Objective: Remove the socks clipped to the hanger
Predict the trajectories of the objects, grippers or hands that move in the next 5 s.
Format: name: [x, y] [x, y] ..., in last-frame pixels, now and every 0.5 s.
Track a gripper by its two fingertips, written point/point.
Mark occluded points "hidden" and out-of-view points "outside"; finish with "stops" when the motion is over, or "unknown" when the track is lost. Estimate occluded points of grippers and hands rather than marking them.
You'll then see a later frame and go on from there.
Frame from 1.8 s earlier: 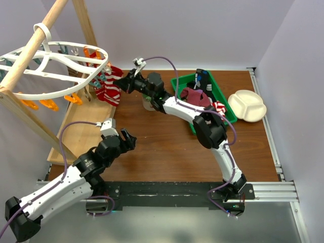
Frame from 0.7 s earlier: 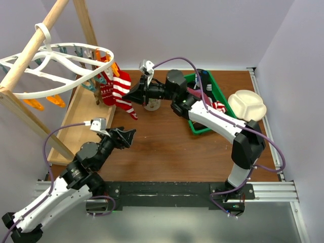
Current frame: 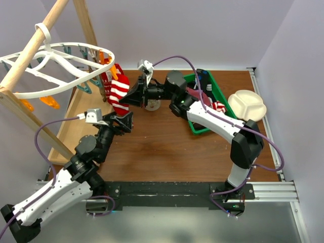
red and white striped sock: [120, 97] [121, 96] [119, 96] [119, 96] [119, 97] [118, 97] [118, 97] [118, 97] [119, 98] [119, 100] [120, 106]
robot's left gripper: [116, 111]/[131, 111] [123, 105]/[126, 105] [123, 105]/[123, 105] [122, 107]/[122, 107] [123, 108]/[123, 108] stops
robot's right gripper: [119, 101]/[119, 101] [117, 101]/[117, 101] [116, 105]/[118, 96] [124, 92]/[129, 83] [115, 72]/[119, 64] [112, 77]/[116, 71] [118, 68]/[123, 62] [114, 71]/[118, 65] [108, 76]/[113, 70] [104, 75]/[107, 70] [106, 72]/[106, 72]

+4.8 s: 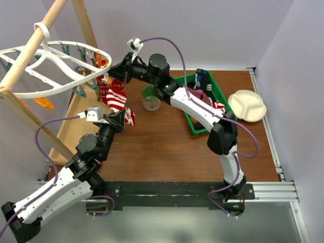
red and white striped sock: [119, 104] [121, 110] [132, 115] [156, 118] [201, 108] [211, 107] [212, 108] hidden hidden [213, 104] [213, 106]
robot's left gripper: [124, 109]/[124, 109] [124, 111]/[124, 111] [126, 112]/[126, 112] [153, 116]/[153, 116] [203, 103]/[203, 103] [214, 107]/[219, 109] [209, 101]/[217, 105] [196, 107]/[204, 111] [152, 123]/[161, 124] [123, 131]/[133, 127] [112, 130]/[122, 125]
robot's right gripper: [106, 72]/[106, 72] [102, 77]/[108, 70] [112, 83]/[123, 75] [151, 86]/[167, 82] [200, 82]/[218, 84] [203, 86]/[222, 89] [195, 87]/[214, 89] [185, 87]/[204, 87] [153, 89]/[167, 84] [124, 88]/[134, 81] [112, 91]/[119, 84]

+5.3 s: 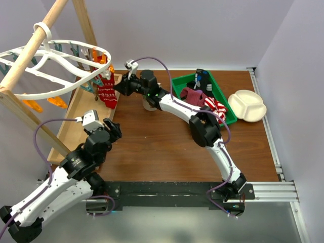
red Christmas sock: [108, 87] [110, 86] [113, 86] [121, 91] [127, 95] [128, 99] [128, 102] [126, 102] [123, 102] [121, 103] [121, 105]
red Christmas sock: [104, 79] [105, 79] [106, 79] [108, 80] [111, 83] [112, 85] [113, 86] [112, 86] stops
robot's left gripper: [107, 128]/[118, 124] [104, 125]/[115, 122] [100, 124]/[112, 120] [103, 118]/[117, 114] [114, 115]/[129, 114] [123, 114]/[137, 115] [126, 115]/[140, 118] [127, 115]/[141, 118] [126, 113]/[136, 114] [129, 113]/[129, 113] [128, 116]/[128, 116]
robot's right gripper: [114, 87]/[114, 87] [113, 86]/[113, 86] [114, 83]/[114, 83] [125, 92]/[125, 92] [134, 100]/[134, 100] [132, 108]/[132, 108] [131, 109]/[131, 109] [130, 110]/[130, 110] [128, 113]/[128, 113] [125, 114]/[126, 110] [123, 94]/[130, 86]

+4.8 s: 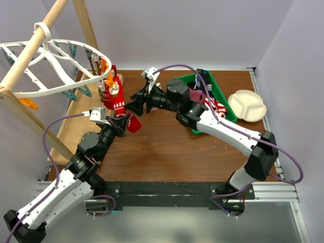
red Christmas sock: [120, 104] [122, 107] [122, 107] [122, 107] [122, 107] [124, 112] [129, 124] [135, 123] [169, 118] [202, 102] [199, 93]
red Christmas sock: [110, 87] [111, 89] [111, 89] [111, 89] [111, 88] [113, 86] [115, 84] [109, 83] [113, 81] [108, 80] [110, 81]
robot's left gripper: [127, 115]/[127, 115] [130, 118]/[130, 118] [130, 119]/[130, 119] [130, 119]/[130, 119] [130, 119]/[130, 119] [130, 120]/[130, 120] [130, 120]/[130, 120] [135, 118]/[135, 118] [172, 115]/[172, 115] [206, 99]/[206, 99] [201, 93]/[201, 93]
robot's right gripper: [125, 105]/[130, 97] [118, 78]/[124, 71] [112, 78]/[118, 71] [108, 78]/[114, 72] [105, 77]/[110, 72] [107, 72]/[109, 71] [106, 76]/[114, 70] [135, 80]/[147, 76] [178, 83]/[194, 82] [211, 85]/[227, 87] [204, 89]/[221, 91]

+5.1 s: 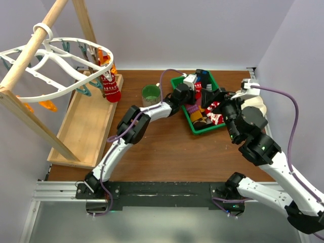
red Christmas sock: [110, 81] [109, 82] [111, 82] [111, 82] [111, 82] [112, 82] [111, 83] [115, 81] [120, 79] [127, 80] [122, 99]
robot's left gripper: [198, 96]/[198, 96] [195, 95]/[200, 97] [194, 89]/[201, 92] [178, 110]/[185, 113] [142, 124]/[150, 124] [123, 133]/[132, 130] [120, 135]/[130, 132] [120, 134]/[130, 132] [121, 133]/[130, 131] [123, 129]/[132, 128] [123, 126]/[132, 126]
robot's right gripper: [202, 89]/[219, 90] [194, 88]/[211, 88] [189, 87]/[207, 87] [171, 82]/[189, 80] [138, 79]/[150, 71] [118, 79]/[126, 70] [111, 78]/[118, 70] [105, 77]/[108, 74] [115, 71]/[115, 71] [127, 64]/[127, 64] [116, 87]/[116, 87]

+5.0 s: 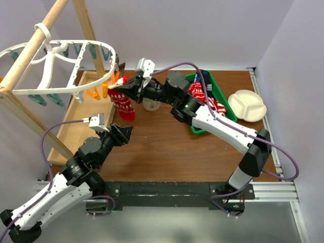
white round clip hanger: [53, 67] [52, 65] [50, 64] [50, 63] [50, 63] [50, 61] stops
red Christmas sock: [121, 98] [126, 103] [124, 108] [121, 109] [119, 106] [119, 108] [120, 109] stops
robot's left gripper: [123, 127]/[132, 126] [122, 124]/[132, 125] [119, 120]/[132, 120] [120, 114]/[134, 114] [123, 112]/[124, 112] [123, 114]/[123, 114] [124, 116]/[124, 116] [126, 117]/[126, 117] stops
robot's right gripper: [116, 86]/[116, 86] [120, 98]/[120, 98] [117, 102]/[117, 102] [114, 104]/[114, 104] [112, 103]/[112, 103] [113, 105]/[116, 100] [123, 92]/[129, 87] [116, 80]/[121, 74] [108, 82]/[113, 77] [106, 83]/[111, 79] [104, 81]/[110, 77]

